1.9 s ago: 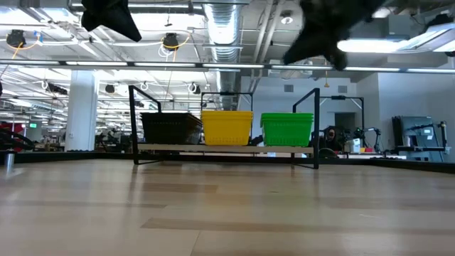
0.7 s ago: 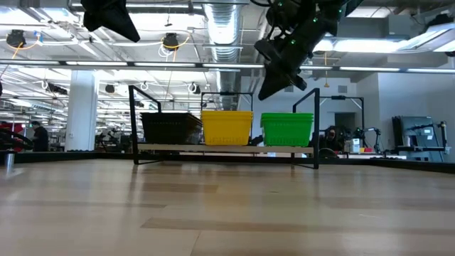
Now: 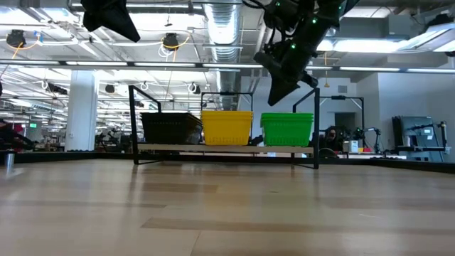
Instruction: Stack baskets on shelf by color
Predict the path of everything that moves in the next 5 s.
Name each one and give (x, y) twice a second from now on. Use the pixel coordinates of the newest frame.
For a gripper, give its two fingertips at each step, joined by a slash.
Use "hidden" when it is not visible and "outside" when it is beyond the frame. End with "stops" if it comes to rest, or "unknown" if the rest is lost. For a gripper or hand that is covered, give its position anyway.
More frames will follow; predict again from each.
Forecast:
robot's left gripper: (138, 42)/(138, 42) (138, 41)/(138, 41) (138, 42)/(138, 42) (135, 42)/(135, 42) (128, 43)/(128, 43) (138, 74)/(138, 74) (141, 78)/(141, 78) (139, 71)/(139, 71) stops
robot's right gripper: (268, 108)/(268, 108) (267, 113)/(267, 113) (244, 88)/(244, 88) (231, 46)/(231, 46) (284, 8)/(284, 8) outside (230, 79)/(230, 79) (222, 115)/(222, 115) (218, 112)/(218, 112) (211, 104)/(211, 104) (202, 117)/(202, 117)

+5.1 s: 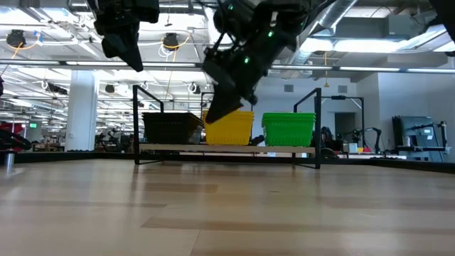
robot's left gripper: (140, 71)/(140, 71) (141, 71)/(141, 71) (155, 74)/(155, 74) (158, 119)/(158, 119) (174, 112)/(174, 112) (177, 102)/(177, 102) (160, 113)/(160, 113) (167, 119)/(167, 119) (171, 115)/(171, 115) (161, 69)/(161, 69) (129, 40)/(129, 40)
robot's right gripper: (203, 124)/(203, 124) (208, 125)/(208, 125) (216, 86)/(216, 86) (244, 8)/(244, 8) (258, 14)/(258, 14) (279, 57)/(279, 57) (279, 92)/(279, 92) (268, 77)/(268, 77) (272, 75)/(272, 75) (296, 23)/(296, 23) outside

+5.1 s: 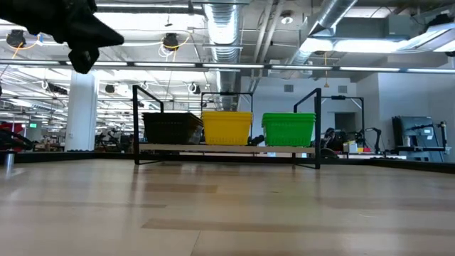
robot's left gripper: (123, 44)/(123, 44) (108, 52)/(108, 52) (97, 57)/(97, 57) (97, 62)/(97, 62) (98, 68)/(98, 68) (96, 58)/(96, 58) (91, 38)/(91, 38) (97, 42)/(97, 42) (98, 44)/(98, 44) stops
robot's right gripper: outside outside outside outside outside/(396, 2) (397, 6)/(395, 9) outside outside (368, 27)/(367, 28) (356, 63)/(355, 64) (356, 69)/(355, 69)

